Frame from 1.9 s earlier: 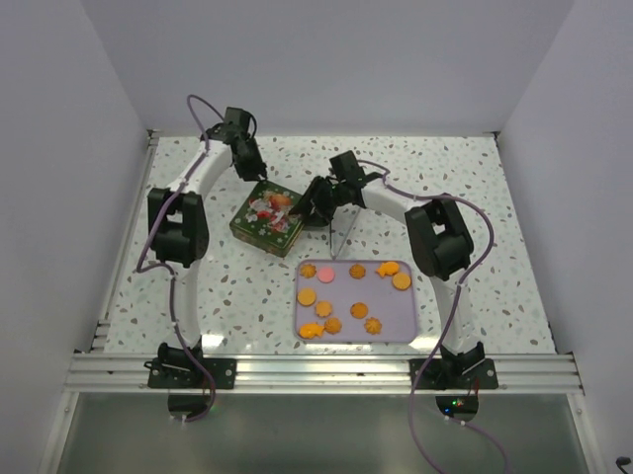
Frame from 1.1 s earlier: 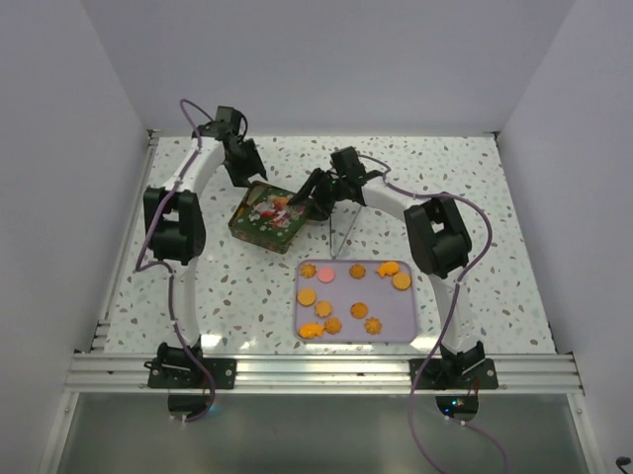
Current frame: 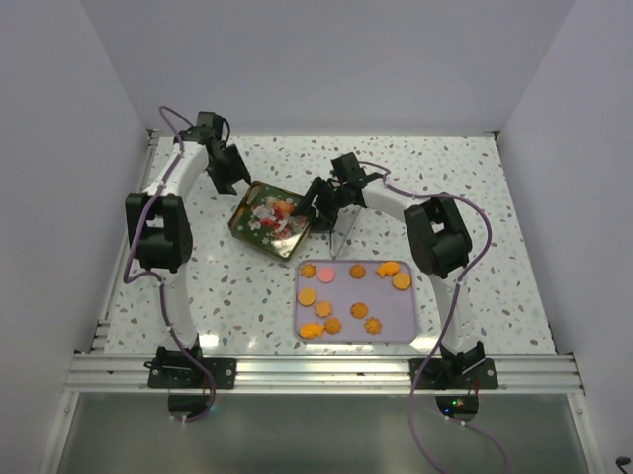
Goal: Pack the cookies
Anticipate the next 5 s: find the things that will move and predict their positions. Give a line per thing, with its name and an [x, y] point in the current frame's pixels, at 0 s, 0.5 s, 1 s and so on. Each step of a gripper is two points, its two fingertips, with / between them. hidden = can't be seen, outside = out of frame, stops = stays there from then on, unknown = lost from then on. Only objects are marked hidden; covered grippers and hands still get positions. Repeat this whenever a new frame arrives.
green Christmas tin lid: [273, 221] [270, 217] [268, 213] [271, 211] [271, 211] [272, 209] [279, 209] [283, 210] stops
green square cookie tin base: [269, 219] [269, 219] [269, 219] [271, 217] [271, 216] [272, 216] [279, 219] [283, 221] stops
robot's left gripper: [237, 193]/[251, 185] [230, 200]/[244, 192] [224, 214]/[238, 207] [224, 214]/[237, 206] [207, 201]/[221, 191] [223, 222]/[235, 215] [234, 233]/[246, 227] [242, 237]/[254, 232] stops
robot's right gripper: [293, 216]/[307, 229] [293, 213]/[303, 224] [291, 204]/[303, 218] [294, 200]/[306, 214] [294, 199]/[306, 213] [292, 196]/[305, 211] [294, 191]/[306, 207] [294, 187]/[308, 204] [292, 188]/[308, 207] stops

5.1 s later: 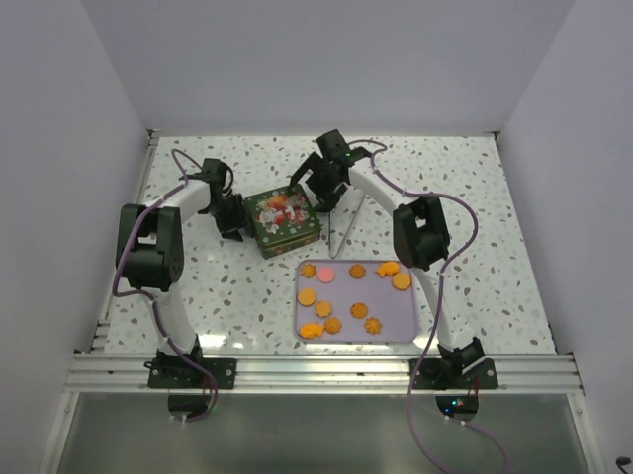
green Christmas tin lid: [282, 215] [280, 217] [273, 219] stops
green square cookie tin base: [283, 224] [281, 225] [274, 226] stops
robot's left gripper: [244, 239]/[254, 235] [243, 238]/[253, 234] [227, 228]/[235, 224] [233, 207]/[233, 207] [256, 224]/[256, 224] [248, 213]/[250, 212] [196, 186]/[225, 172] [179, 229]/[209, 213] [158, 251]/[187, 232] [156, 271]/[188, 257] [164, 243]/[194, 231]
robot's right gripper: [288, 190]/[311, 211] [288, 193]/[311, 213] [280, 197]/[303, 217] [279, 196]/[302, 216] [280, 201]/[304, 221] [282, 195]/[306, 216] [292, 173]/[319, 192] [330, 181]/[362, 186] [376, 221]/[411, 219] [384, 234]/[419, 231] [387, 241]/[423, 236]

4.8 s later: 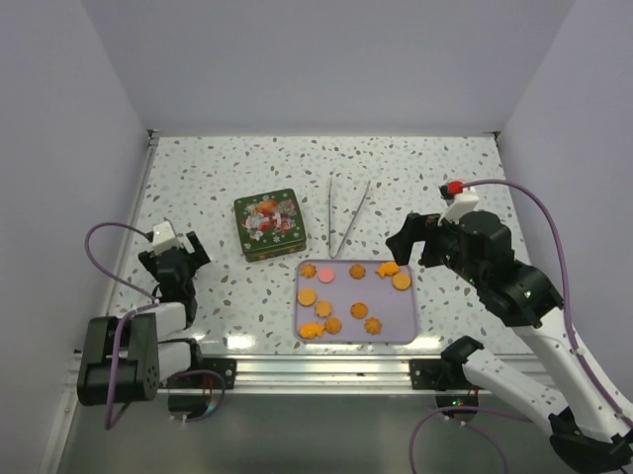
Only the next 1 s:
robot's left gripper: [163, 256]/[193, 243] [181, 227]/[214, 220] [201, 191]/[227, 188]
robot's right gripper: [388, 240]/[424, 234] [385, 243]/[420, 237] [374, 245]/[407, 237]

